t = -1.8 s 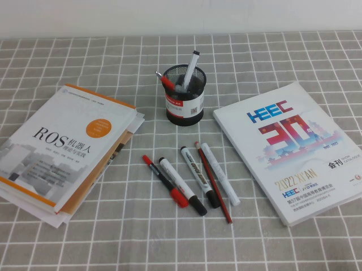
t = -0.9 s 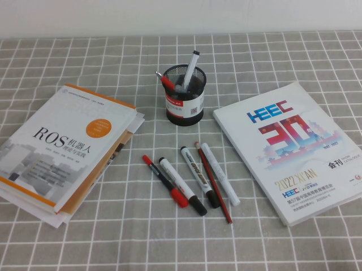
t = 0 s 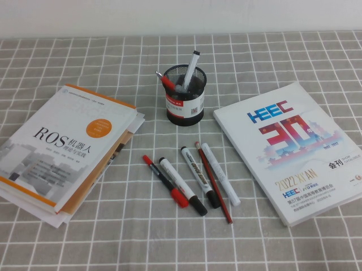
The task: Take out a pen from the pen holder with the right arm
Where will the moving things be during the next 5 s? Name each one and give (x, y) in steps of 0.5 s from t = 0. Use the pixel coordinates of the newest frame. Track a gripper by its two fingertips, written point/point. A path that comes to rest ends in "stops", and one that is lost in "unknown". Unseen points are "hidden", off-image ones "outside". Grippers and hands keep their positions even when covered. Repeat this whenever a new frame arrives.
black robot gripper: outside outside outside (294, 143)/(298, 130) (217, 106)/(222, 86) (190, 91)/(195, 64) (179, 83)/(184, 55) (176, 80)/(183, 54) (175, 77)/(183, 55) (175, 75)/(184, 55) (175, 74)/(185, 55)

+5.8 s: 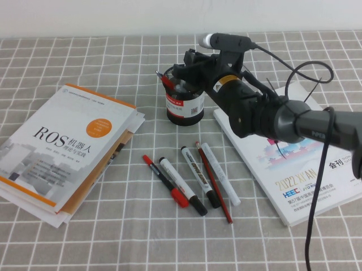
white marker with black cap: (185, 80) (184, 53) (206, 41) (245, 137) (234, 174) (231, 170) stops
black robot gripper: (174, 72)/(188, 54) (172, 42)/(187, 22) (188, 16)/(205, 16) (207, 90)/(225, 94) (198, 136)/(217, 144) (199, 137)/(215, 145) (197, 136)/(209, 146) outside outside outside outside

